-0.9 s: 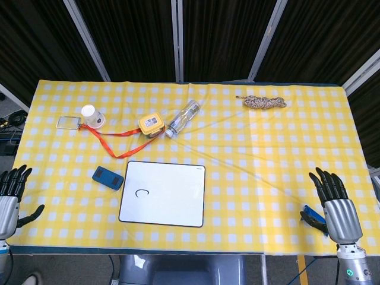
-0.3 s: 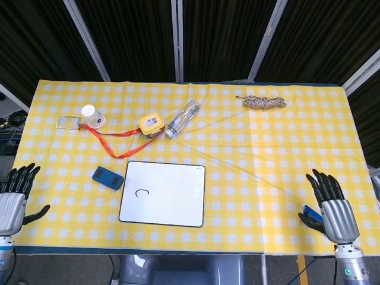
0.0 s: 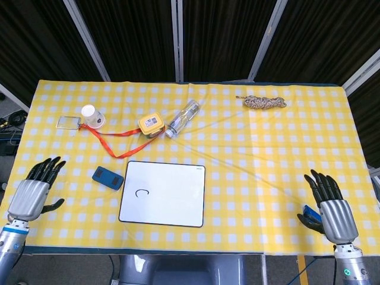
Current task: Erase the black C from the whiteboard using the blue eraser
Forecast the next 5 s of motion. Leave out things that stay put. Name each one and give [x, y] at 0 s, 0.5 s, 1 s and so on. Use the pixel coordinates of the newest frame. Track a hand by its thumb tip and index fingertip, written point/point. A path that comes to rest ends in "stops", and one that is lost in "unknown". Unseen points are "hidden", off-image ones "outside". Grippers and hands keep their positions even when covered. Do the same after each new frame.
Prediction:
blue eraser: [108, 178] [108, 178] [108, 178] [108, 178] [112, 175] [130, 178] [150, 194] [152, 195] [137, 188] [153, 200] [148, 195]
left robot hand: [64, 199]/[65, 161] [88, 190]/[102, 163] [104, 189]/[118, 167] [109, 189]/[121, 170] [115, 183]/[122, 166] [132, 188]/[139, 170] [151, 203]/[159, 186] [154, 204]/[161, 187] [139, 197]/[145, 180] [155, 210]/[163, 192] [150, 204]/[158, 186]

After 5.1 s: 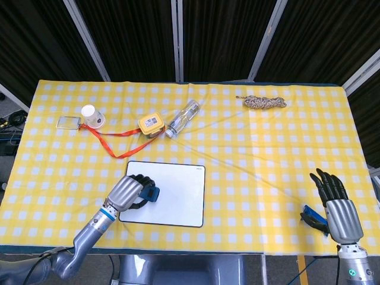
blue eraser: [145, 192] [149, 189] [165, 196] [148, 185] [161, 191] [158, 190] [152, 189] [156, 192] [137, 175] [94, 176] [94, 179]
left robot hand: [147, 201]/[154, 183] [151, 199]/[158, 181] [167, 205]/[175, 188] [150, 195]/[157, 177] [163, 200]/[170, 183] [161, 199]/[167, 182] [154, 197]/[161, 180] [158, 200]/[164, 183] [140, 183]/[145, 167] [97, 185]/[101, 168] [97, 188]/[102, 171]
right robot hand: [300, 213]/[310, 173] [302, 212]/[311, 172] [303, 212]/[313, 172] [300, 214]/[309, 173] [301, 213]/[311, 173] [300, 214]/[309, 174] [298, 214]/[307, 174] [299, 214]/[307, 175] [299, 214]/[306, 175] [296, 217]/[302, 177] [296, 217]/[302, 177]

